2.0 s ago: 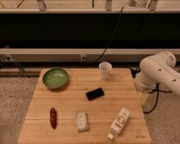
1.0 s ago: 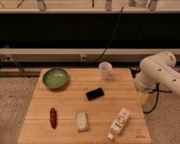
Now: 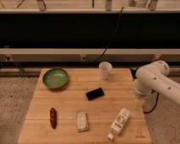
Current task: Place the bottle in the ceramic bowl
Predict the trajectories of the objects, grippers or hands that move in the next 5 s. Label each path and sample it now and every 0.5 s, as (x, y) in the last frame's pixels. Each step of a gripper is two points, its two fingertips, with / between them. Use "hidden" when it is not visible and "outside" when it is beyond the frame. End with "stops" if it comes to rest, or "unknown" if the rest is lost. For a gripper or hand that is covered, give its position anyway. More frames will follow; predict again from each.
robot's right gripper: (135, 109)/(131, 89) (133, 114)/(127, 93) (129, 117)/(123, 97) (128, 120)/(120, 100) (127, 123)/(118, 103) (127, 124)/(116, 105) (126, 125)/(114, 107) (126, 126)/(114, 108) (127, 127)/(114, 109) (127, 127)/(114, 110) (126, 126)/(115, 112)

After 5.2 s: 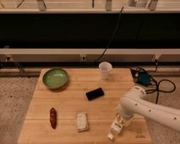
clear plastic bottle with white label: (119, 124) (117, 121) (118, 117) (116, 112) (113, 108) (109, 103) (104, 99) (101, 95) (98, 92) (95, 89) (91, 86)
robot's right gripper: (125, 126)/(116, 113) (122, 118)/(120, 116) (122, 113)/(121, 111) (120, 108)/(119, 107) (116, 103)/(115, 101) (112, 99)/(111, 98) (106, 94)/(105, 93) (102, 90)/(100, 89) (100, 87)/(98, 86) (97, 85)/(95, 84) (92, 83)/(90, 82)

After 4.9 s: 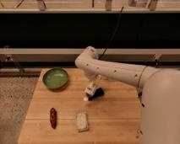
clear plastic bottle with white label: (92, 87) (86, 83) (82, 80) (77, 78) (74, 76) (71, 74) (70, 72) (69, 72) (68, 71) (67, 71) (66, 71)
robot's right gripper: (93, 83)/(92, 83) (87, 80)/(86, 79) (83, 77)/(82, 77) (80, 75)/(78, 75) (75, 74)/(73, 73) (73, 72)/(72, 72) (71, 69)/(70, 69) (71, 68)/(70, 67) (70, 67)/(69, 67) (68, 67)/(67, 67) (67, 67)/(66, 67)

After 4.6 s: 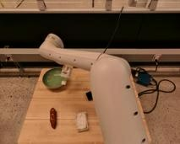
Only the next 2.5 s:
clear plastic bottle with white label: (67, 71) (65, 71) (64, 71) (63, 71) (61, 70) (60, 69)
robot's right gripper: (68, 67)/(67, 67) (67, 67)/(65, 67) (66, 68)/(65, 67) (64, 67)/(63, 67) (67, 68)/(59, 65) (70, 69)/(54, 63)

